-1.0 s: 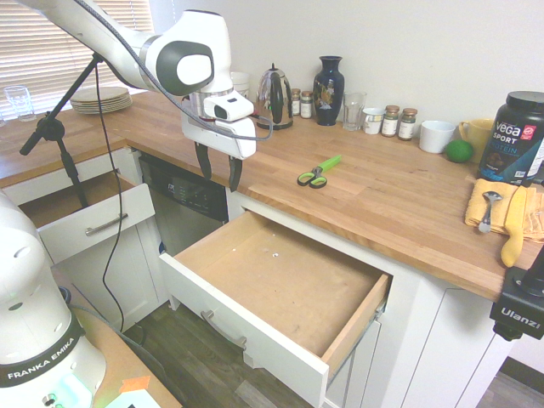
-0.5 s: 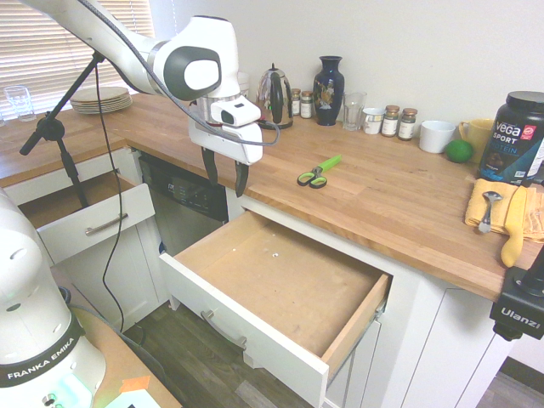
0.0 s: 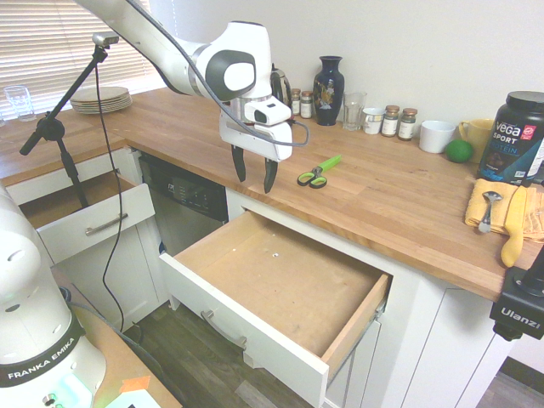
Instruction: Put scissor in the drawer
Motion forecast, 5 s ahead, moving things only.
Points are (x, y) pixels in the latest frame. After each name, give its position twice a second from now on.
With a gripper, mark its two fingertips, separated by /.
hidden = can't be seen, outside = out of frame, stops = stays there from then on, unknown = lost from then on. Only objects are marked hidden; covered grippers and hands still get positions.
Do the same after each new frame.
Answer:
green and black scissors: (319, 173) (319, 173) (319, 173) (319, 173) (319, 173) (319, 173) (319, 172) (318, 171) (317, 165) (313, 151) (302, 133)
robot gripper: (242, 181)/(267, 193) (264, 173)/(288, 184) (284, 166)/(309, 176) (296, 166)/(320, 175) (306, 167)/(330, 175) (307, 165)/(330, 173) (309, 166)/(324, 173) (309, 170)/(316, 175) (309, 164)/(315, 169) (305, 148)/(312, 152) (292, 129)/(300, 133)

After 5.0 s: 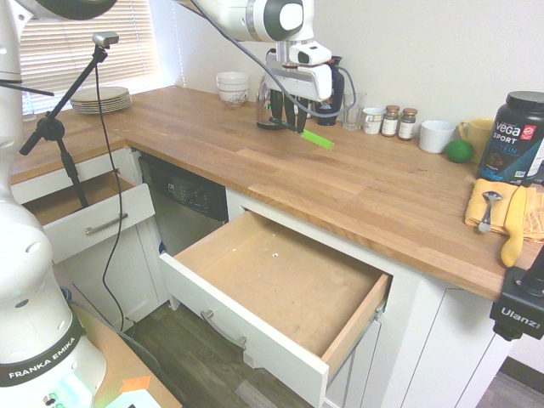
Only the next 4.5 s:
green and black scissors: (302, 133) (268, 139) (251, 160) (240, 183) (241, 209) (253, 241) (260, 257) (262, 264) (264, 271) (265, 276)
robot gripper: (292, 129)/(300, 133) (259, 134)/(267, 139) (243, 156)/(250, 161) (231, 180)/(238, 185) (233, 206)/(240, 211) (245, 238)/(252, 243) (253, 255)/(260, 260) (255, 261)/(262, 266) (257, 267)/(264, 272) (258, 272)/(265, 277)

